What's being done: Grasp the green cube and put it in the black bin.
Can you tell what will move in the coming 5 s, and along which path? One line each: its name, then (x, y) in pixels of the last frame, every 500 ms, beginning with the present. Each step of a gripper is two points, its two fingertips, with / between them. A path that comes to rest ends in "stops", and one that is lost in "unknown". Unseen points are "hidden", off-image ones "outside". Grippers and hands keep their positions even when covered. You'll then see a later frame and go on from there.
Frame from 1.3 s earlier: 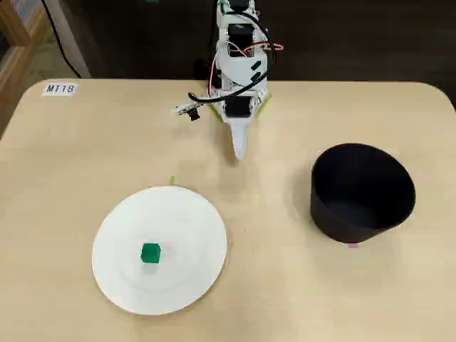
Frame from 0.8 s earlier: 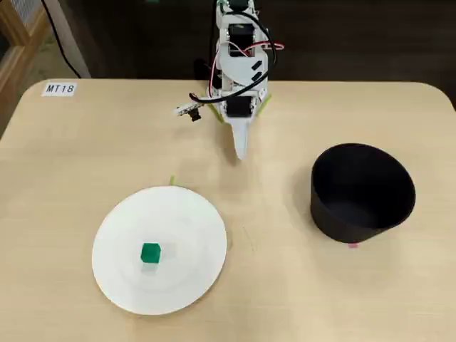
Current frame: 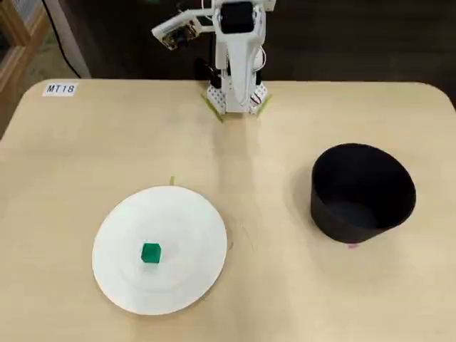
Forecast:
green cube: (150, 253) (150, 253) (150, 253) (150, 253) (150, 253) (150, 253) (150, 253) (151, 252) (152, 250) (177, 222) (268, 171)
white robot gripper: (241, 103)/(241, 100) (200, 157)/(202, 153) (173, 190)/(175, 186) (156, 217)/(158, 213) (150, 237)/(153, 231) (146, 258)/(154, 237) (142, 271)/(153, 242) (142, 266)/(153, 245) (145, 259)/(153, 245) (170, 231)/(177, 218) (266, 181)/(265, 168)

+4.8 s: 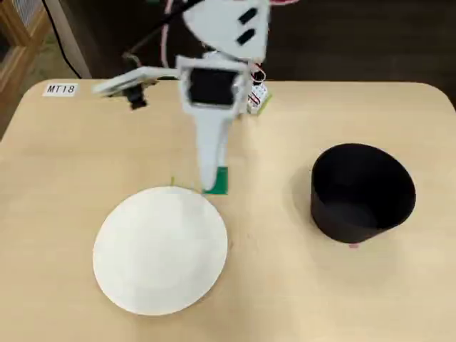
green cube: (215, 180) (348, 157) (342, 151) (331, 184) (338, 215) (340, 220) stops
white robot gripper: (208, 189)/(214, 176) (352, 169)/(341, 155) (346, 162)/(335, 148) (357, 169)/(334, 147) (331, 142)/(323, 134) (276, 131)/(274, 127) (239, 134)/(239, 130) (239, 148)/(239, 144) (239, 152)/(239, 148) stops

